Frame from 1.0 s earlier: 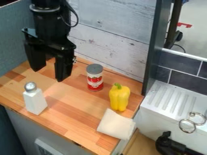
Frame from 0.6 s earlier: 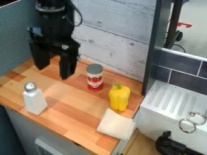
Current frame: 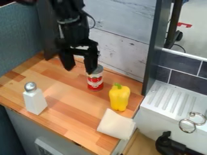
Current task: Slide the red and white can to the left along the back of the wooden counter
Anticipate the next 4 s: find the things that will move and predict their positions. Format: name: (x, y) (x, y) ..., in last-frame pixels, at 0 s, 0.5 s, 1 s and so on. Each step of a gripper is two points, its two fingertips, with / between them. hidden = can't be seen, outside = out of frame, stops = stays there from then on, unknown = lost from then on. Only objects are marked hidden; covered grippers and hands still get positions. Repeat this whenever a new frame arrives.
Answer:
red and white can: (95, 77) (95, 77) (95, 77) (95, 77) (87, 76) (67, 73) (52, 69) stops
black robot gripper: (70, 69)/(91, 72) (83, 69)/(102, 71) (92, 72)/(111, 74) (101, 74)/(120, 76) (97, 76)/(116, 78) (74, 76)/(92, 79) (48, 71)/(66, 76) (38, 68)/(56, 73) (32, 61)/(53, 67)

